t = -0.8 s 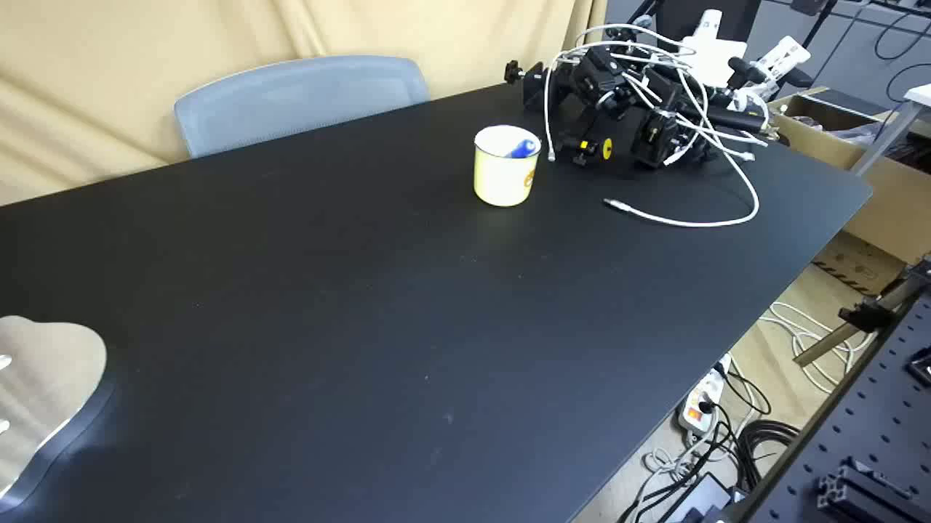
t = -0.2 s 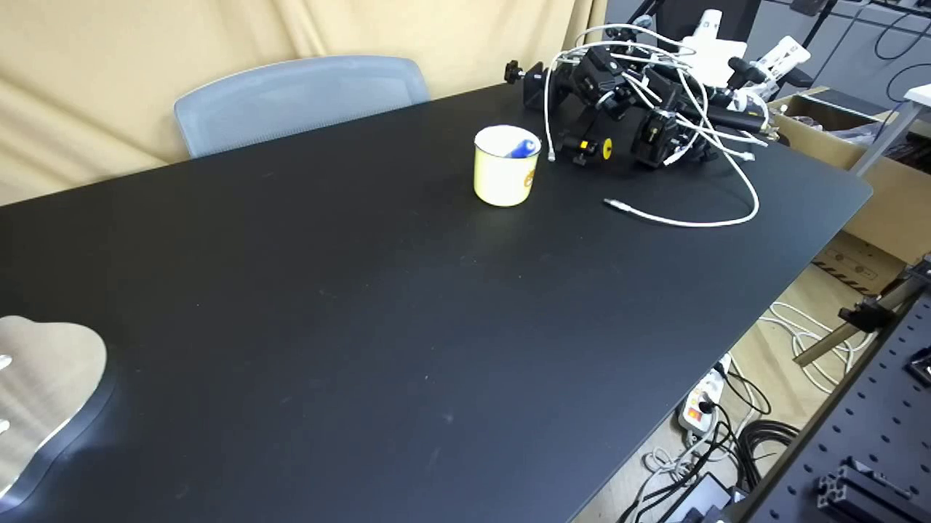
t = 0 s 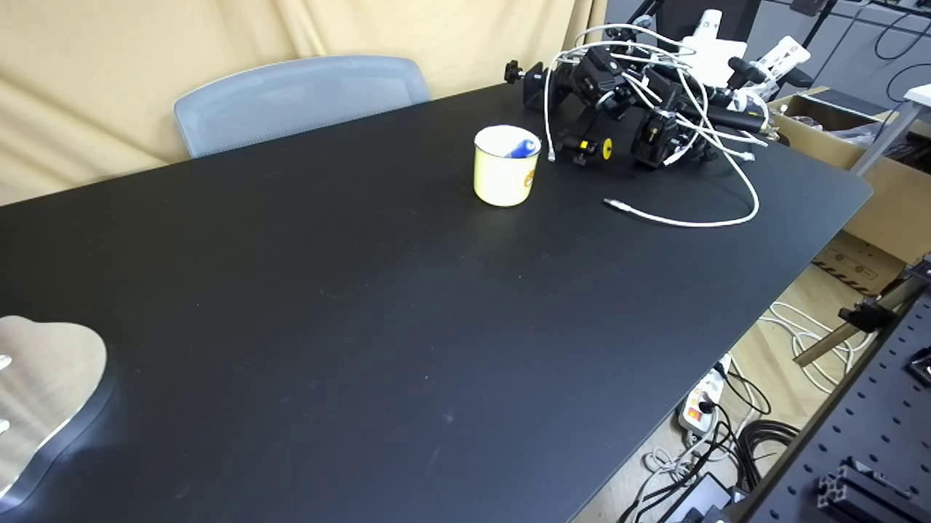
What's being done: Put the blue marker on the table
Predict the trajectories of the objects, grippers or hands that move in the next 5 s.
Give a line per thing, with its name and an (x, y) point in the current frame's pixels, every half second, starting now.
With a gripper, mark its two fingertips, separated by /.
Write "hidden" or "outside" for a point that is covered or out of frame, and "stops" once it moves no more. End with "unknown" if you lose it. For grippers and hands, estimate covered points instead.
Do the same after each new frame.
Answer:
blue marker: (508, 164) (508, 164) (508, 164) (508, 164) (508, 164) (508, 164) (508, 164) (509, 163) (508, 155) (511, 149) (515, 144)
black robot gripper: outside outside outside outside (534, 115)/(586, 119) (529, 138)/(579, 137) (527, 145)/(561, 146) (527, 143)/(538, 144) (524, 136)/(534, 137) (530, 131)/(540, 131) (538, 127)/(547, 125)

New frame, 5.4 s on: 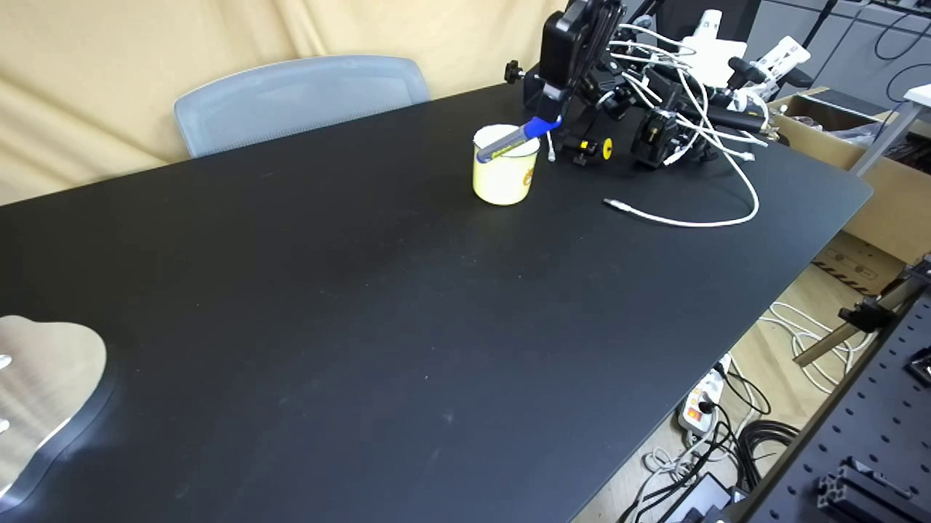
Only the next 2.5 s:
blue marker: (518, 139) (512, 166) (506, 193) (512, 204) (517, 215) (521, 222)
black robot gripper: (544, 123)/(553, 121) (538, 154)/(547, 150) (532, 185)/(541, 179) (541, 196)/(550, 187) (550, 207)/(560, 196) (556, 215)/(566, 202)

